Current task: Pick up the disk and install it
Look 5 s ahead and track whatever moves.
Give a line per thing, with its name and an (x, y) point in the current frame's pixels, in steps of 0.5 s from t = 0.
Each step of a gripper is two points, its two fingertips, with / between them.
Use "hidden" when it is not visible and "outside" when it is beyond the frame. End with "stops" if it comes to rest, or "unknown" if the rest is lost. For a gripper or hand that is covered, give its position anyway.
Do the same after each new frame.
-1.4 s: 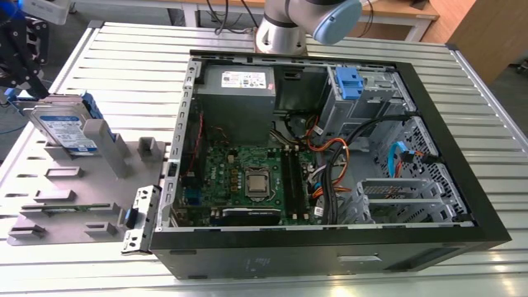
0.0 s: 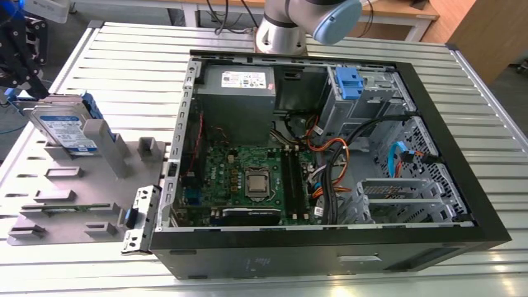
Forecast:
black robot gripper: (44, 97)/(47, 94) (44, 97)/(47, 94) (44, 97)/(47, 94) (44, 97)/(47, 94) (44, 97)/(47, 94) (45, 97)/(49, 94) (48, 97)/(51, 94) (50, 97)/(53, 93) (49, 99)/(55, 92) (47, 101)/(56, 90) (46, 103)/(58, 88)

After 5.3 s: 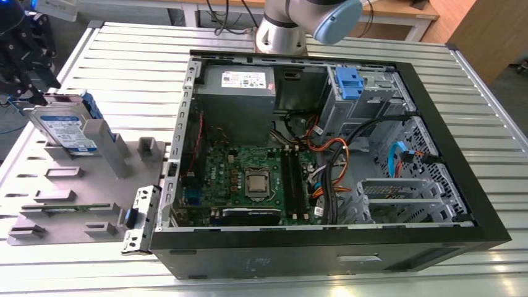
black robot gripper: (45, 105)/(59, 87) (43, 107)/(61, 85) (43, 109)/(62, 84) (45, 110)/(62, 85) (48, 113)/(63, 88) (51, 115)/(64, 91) (53, 117)/(65, 93) (54, 119)/(66, 94) stops

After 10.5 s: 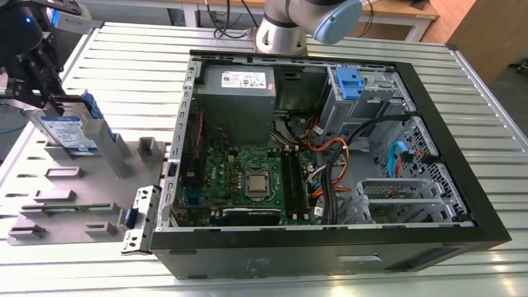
hard disk in blue caddy: (65, 123) (64, 121) (63, 119) (61, 117) (60, 115) (60, 115) (58, 112) (56, 109) (53, 105) (49, 98) (44, 90)
black robot gripper: (62, 115)/(66, 104) (60, 113)/(64, 102) (58, 110)/(62, 100) (56, 108)/(60, 97) (55, 106)/(59, 95) (55, 106)/(59, 95) (53, 102)/(57, 92) (49, 98)/(53, 87) (46, 94)/(50, 83) (39, 85)/(44, 74) (32, 75)/(36, 64)

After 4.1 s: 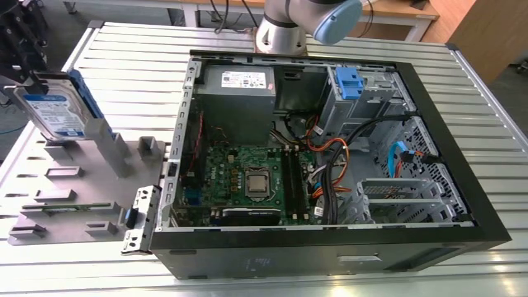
hard disk in blue caddy: (53, 105) (48, 97) (43, 89) (38, 81) (35, 75) (34, 73) (33, 72) (31, 69) (30, 66) (28, 63) (26, 59)
black robot gripper: (45, 93)/(50, 83) (38, 83)/(42, 72) (30, 73)/(35, 62) (23, 63)/(28, 52) (18, 57)/(23, 46) (16, 54)/(21, 43) (16, 53)/(21, 42) (13, 49)/(18, 38) (11, 45)/(15, 35) (8, 41)/(13, 31) (5, 37)/(10, 26)

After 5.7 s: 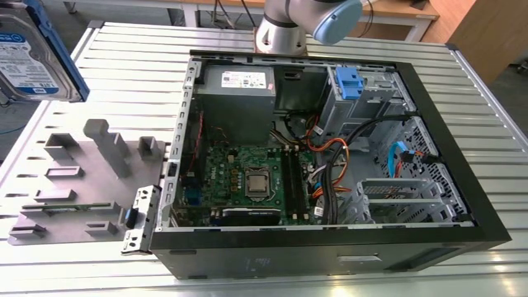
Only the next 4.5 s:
hard disk in blue caddy: (21, 53) (19, 49) (16, 44) (12, 38) (9, 33) (8, 31) stops

